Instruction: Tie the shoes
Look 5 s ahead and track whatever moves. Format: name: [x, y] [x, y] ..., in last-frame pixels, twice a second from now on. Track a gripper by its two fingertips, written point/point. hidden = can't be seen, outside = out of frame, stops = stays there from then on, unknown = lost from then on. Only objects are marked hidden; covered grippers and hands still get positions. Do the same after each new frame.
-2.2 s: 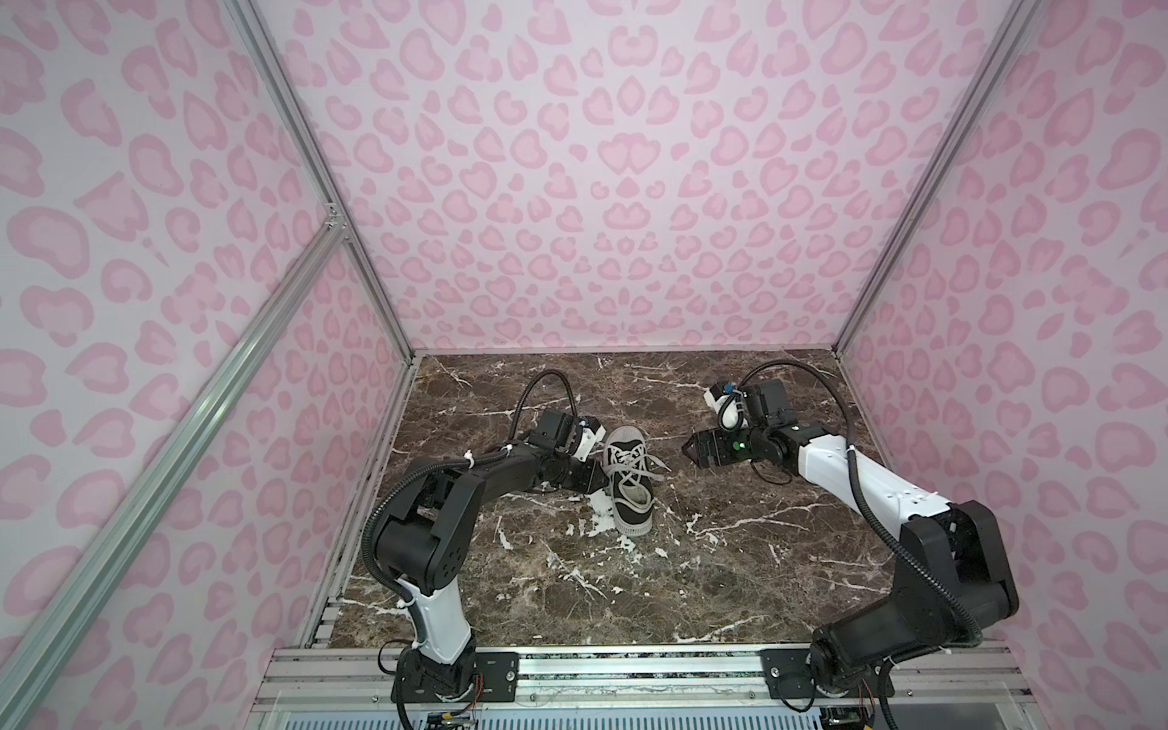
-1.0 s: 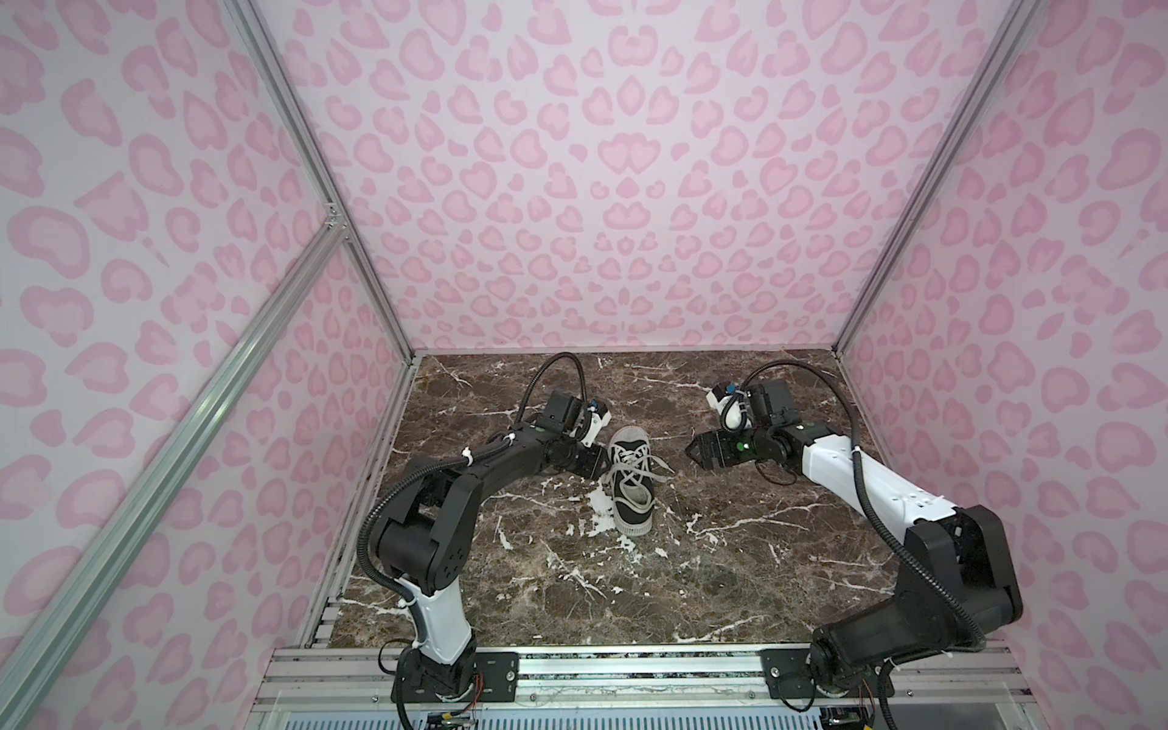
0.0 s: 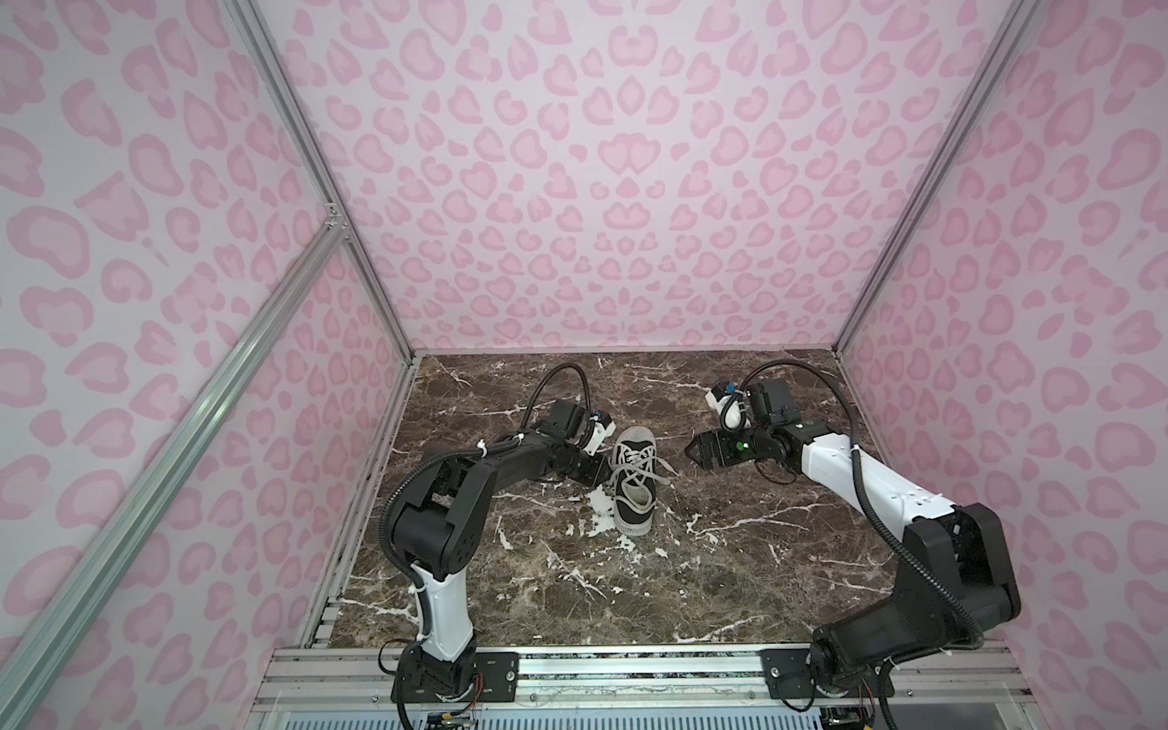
robot's left gripper: [608, 473]/[613, 475] [609, 463]/[609, 463] [600, 466]/[612, 472] [613, 473]/[621, 478] [618, 466]/[618, 466] [615, 458]/[615, 458] [621, 452]/[621, 452] [622, 459]/[622, 459] [622, 465]/[622, 465] [616, 467]/[626, 476] [608, 465]/[620, 476]

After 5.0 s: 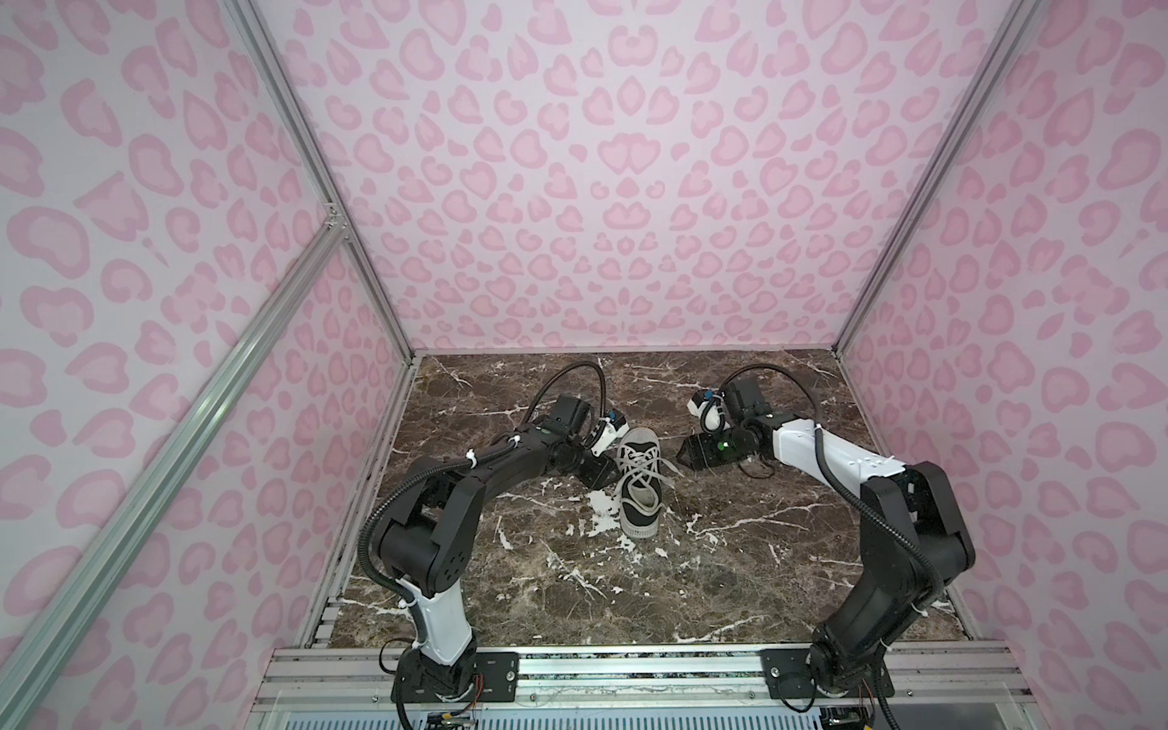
robot's left gripper: [608, 465]/[620, 476] [601, 460]/[615, 472] [616, 454]/[629, 466] [617, 454]/[630, 466] [626, 459]/[638, 473] [651, 471]/[662, 486] [653, 474]/[664, 488] [651, 467]/[660, 478] [655, 460]/[661, 468] stops
robot's right gripper: [677, 459]/[702, 453] [673, 476]/[687, 469] [672, 488]/[684, 481] [665, 486]/[674, 479] [670, 482]/[670, 482] stops

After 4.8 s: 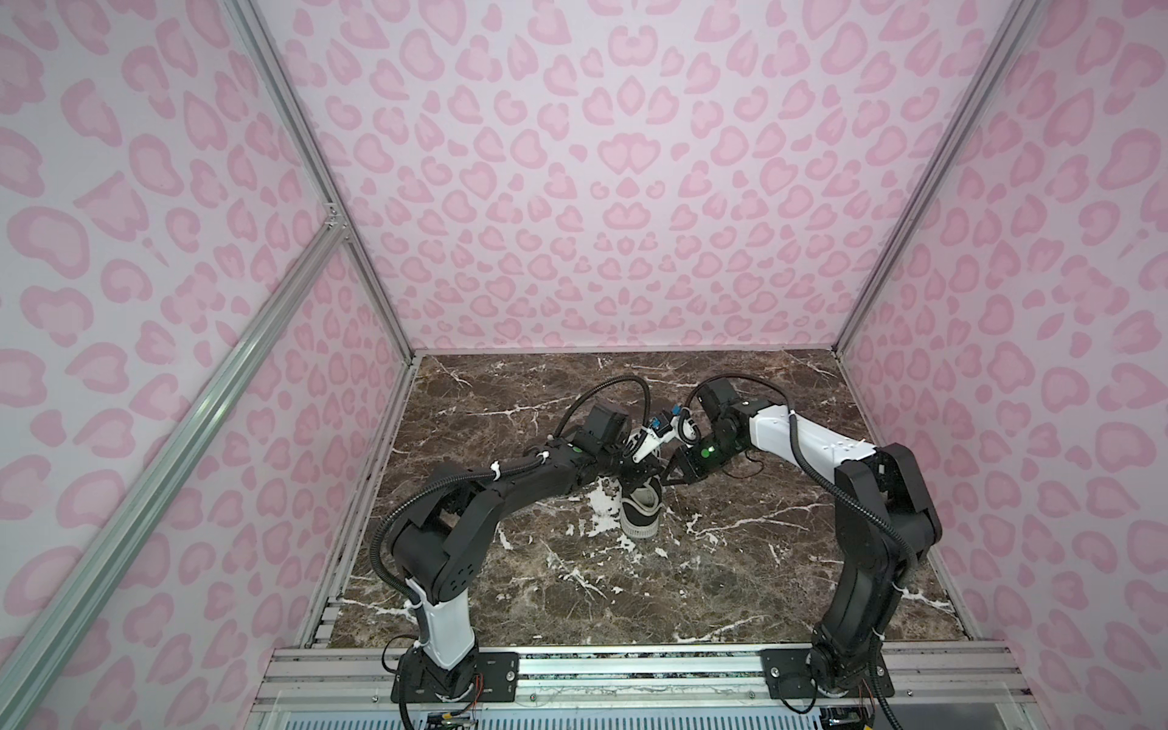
robot's left gripper: [659, 461]/[663, 469] [659, 465]/[659, 465] [655, 459]/[655, 459] [654, 457]/[654, 457] [653, 456]/[653, 456] [654, 448]/[654, 448] [661, 450]/[661, 450] [662, 462]/[663, 463] [645, 437]/[663, 457] [581, 404]/[615, 427] [474, 424]/[519, 426]
robot's right gripper: [662, 483]/[662, 483] [667, 479]/[676, 477] [680, 473]/[692, 470] [669, 468]/[678, 465] [671, 476]/[671, 476] [672, 494]/[672, 494] [667, 505]/[667, 505] [667, 510]/[667, 510] [666, 509]/[677, 507] [689, 491]/[722, 485] [748, 465]/[792, 465]

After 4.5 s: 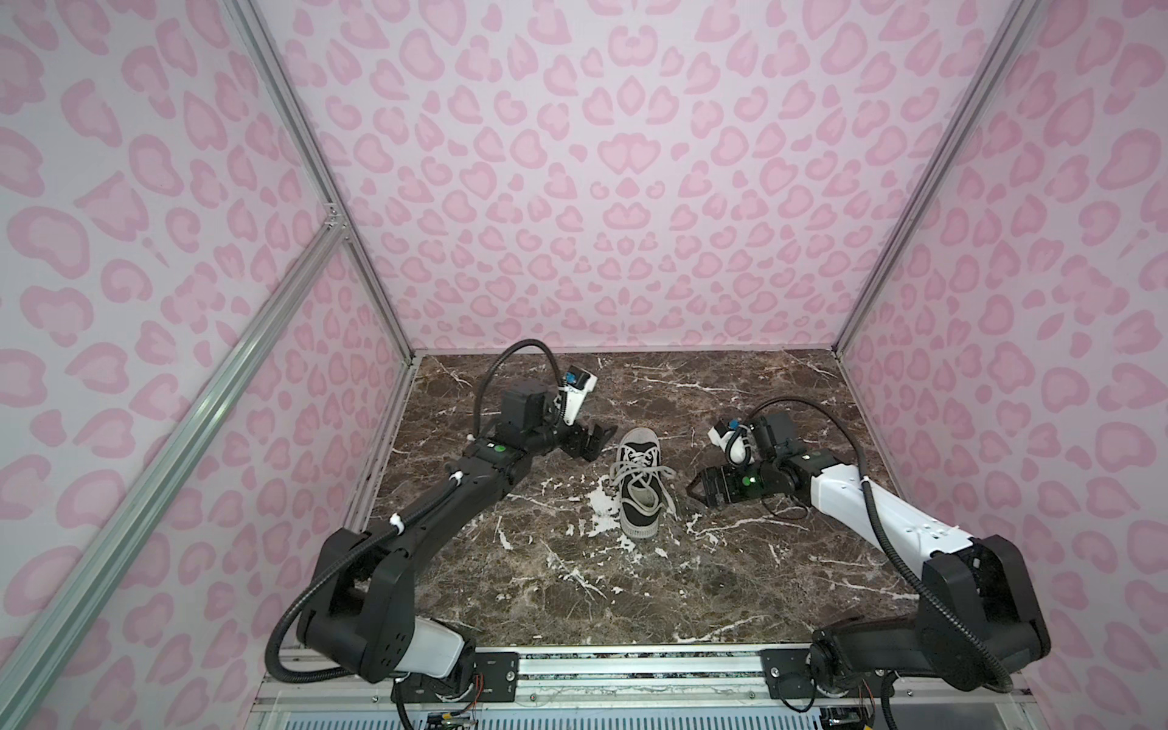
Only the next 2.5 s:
robot's left gripper: [581, 404]/[615, 427] [474, 424]/[519, 426] [439, 470]/[484, 461] [456, 445]/[499, 446] stops
robot's right gripper: [689, 491]/[722, 485] [748, 465]/[792, 465] [786, 448]/[833, 459] [772, 449]/[818, 455] [760, 446]/[804, 446] [762, 442]/[806, 442]

